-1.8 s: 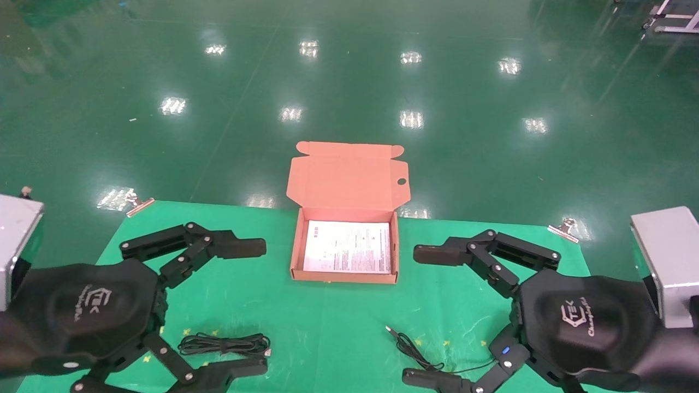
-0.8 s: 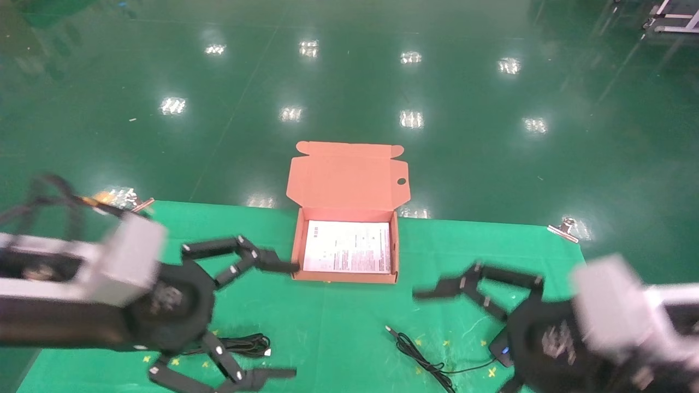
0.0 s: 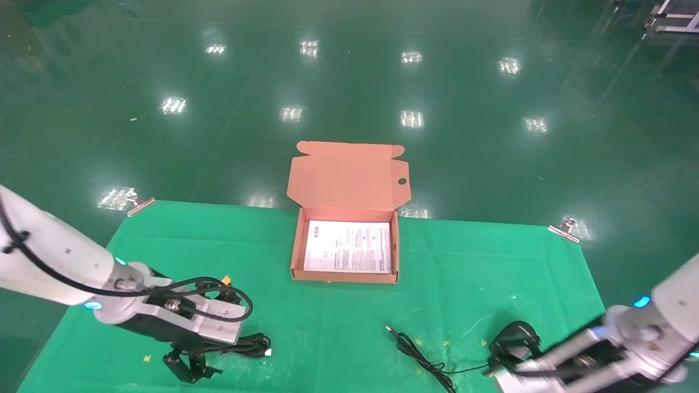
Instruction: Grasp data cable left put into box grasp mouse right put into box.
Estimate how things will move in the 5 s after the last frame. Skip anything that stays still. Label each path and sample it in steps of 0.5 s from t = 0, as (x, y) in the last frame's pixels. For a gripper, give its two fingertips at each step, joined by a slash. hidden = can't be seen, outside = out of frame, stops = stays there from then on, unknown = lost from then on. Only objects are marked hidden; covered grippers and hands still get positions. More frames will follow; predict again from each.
black bundled data cable: (225, 345) (225, 345) (225, 345) (225, 345) (225, 345) (225, 344) (224, 336) (223, 302) (232, 213) (241, 123) (227, 100)
black wired mouse: (512, 345) (512, 345) (512, 345) (512, 345) (512, 345) (512, 345) (513, 345) (503, 327) (447, 250) (391, 173) (358, 147)
robot's left gripper: (223, 374)/(241, 323) (222, 363)/(229, 319) (225, 365)/(227, 323) (214, 367)/(216, 326) (212, 366)/(213, 327) (215, 362)/(216, 334) (217, 353)/(217, 341) (208, 307)/(208, 301) (210, 210)/(210, 205) (231, 121)/(230, 116) (222, 106)/(221, 101)
robot's right gripper: outside/(482, 382) outside/(453, 356) (439, 390)/(428, 344) (430, 384)/(423, 340) (429, 382)/(423, 341) (427, 376)/(422, 347) (424, 367)/(422, 357) (438, 309)/(438, 305) (431, 169)/(431, 165) (365, 73)/(365, 68) (341, 56)/(341, 51)

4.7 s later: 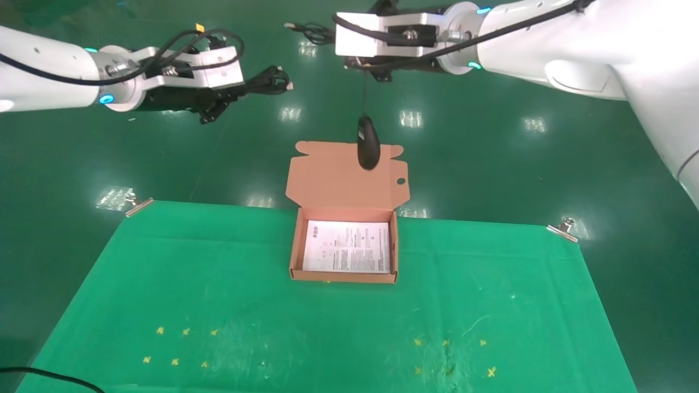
black bundled data cable: (245, 87) (216, 108) (193, 116) (190, 118) (191, 119) (191, 119) (211, 128) (261, 151) (317, 186) (346, 221) (343, 236)
black wired mouse: (368, 142) (352, 150) (337, 183) (317, 231) (320, 247) (326, 253) (322, 256) stops
robot's left gripper: (232, 105)/(231, 99) (205, 117)/(204, 111) (174, 129)/(173, 124) (173, 130)/(172, 125) (173, 130)/(172, 125) (173, 131)/(171, 125) (175, 131)/(174, 126) (236, 154)/(236, 149) (310, 192)/(310, 187) (332, 226)/(333, 221) (335, 234)/(335, 228)
robot's right gripper: (353, 55)/(353, 50) (337, 75)/(337, 70) (323, 143)/(323, 138) (293, 183)/(293, 179) (305, 204)/(306, 200) (327, 225)/(328, 221) (330, 236)/(331, 232) (359, 209)/(363, 196) (416, 190)/(427, 159) (437, 200)/(452, 156) (440, 202)/(456, 156)

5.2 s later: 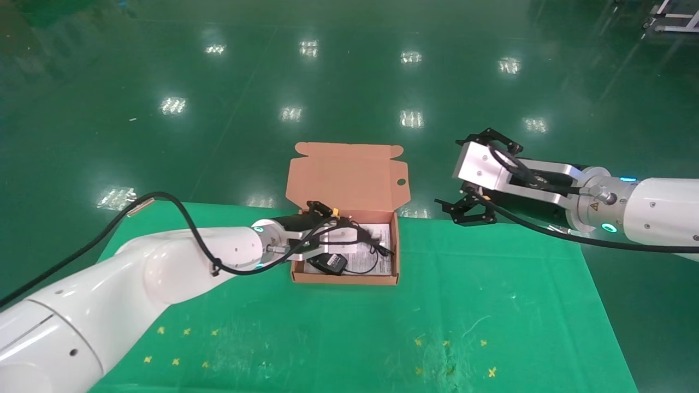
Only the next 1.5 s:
robot's left gripper: (333, 229)/(334, 221) (313, 166)/(310, 145) (307, 192)/(295, 159) (315, 228)/(295, 191)
robot's right gripper: (440, 200)/(456, 154) (449, 173)/(462, 122) (429, 207)/(442, 157) (400, 251)/(415, 201)

